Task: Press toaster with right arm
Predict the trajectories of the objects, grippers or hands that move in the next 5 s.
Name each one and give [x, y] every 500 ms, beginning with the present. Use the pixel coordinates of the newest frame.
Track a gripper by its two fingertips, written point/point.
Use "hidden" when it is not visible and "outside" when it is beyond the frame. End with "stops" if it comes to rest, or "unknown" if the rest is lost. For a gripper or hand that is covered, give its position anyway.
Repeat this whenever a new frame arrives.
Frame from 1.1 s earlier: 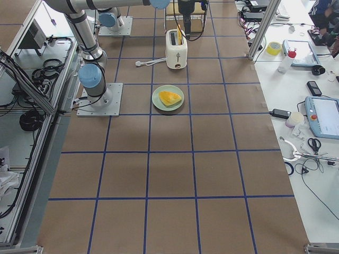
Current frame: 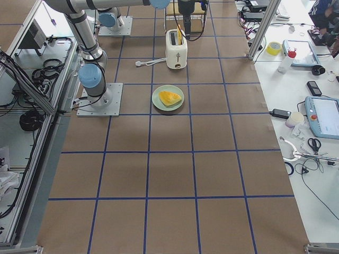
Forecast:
robot gripper: [188, 39]/[188, 38] [188, 40]/[188, 39] [188, 40]/[188, 39] [184, 40]/[184, 39] [179, 41]/[179, 40] [178, 49]/[179, 48] [178, 56]/[179, 56] [178, 61]/[179, 61] [179, 62]/[180, 62] [179, 65]/[180, 65] [179, 61]/[180, 61]

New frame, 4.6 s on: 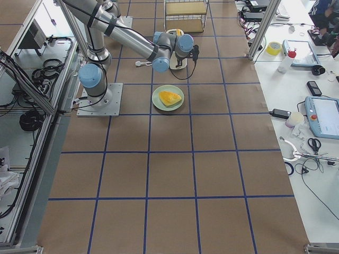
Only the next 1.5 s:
robot gripper: [179, 66]/[180, 66] [180, 60]/[181, 60] [181, 54]/[182, 54] [182, 48]/[183, 48]

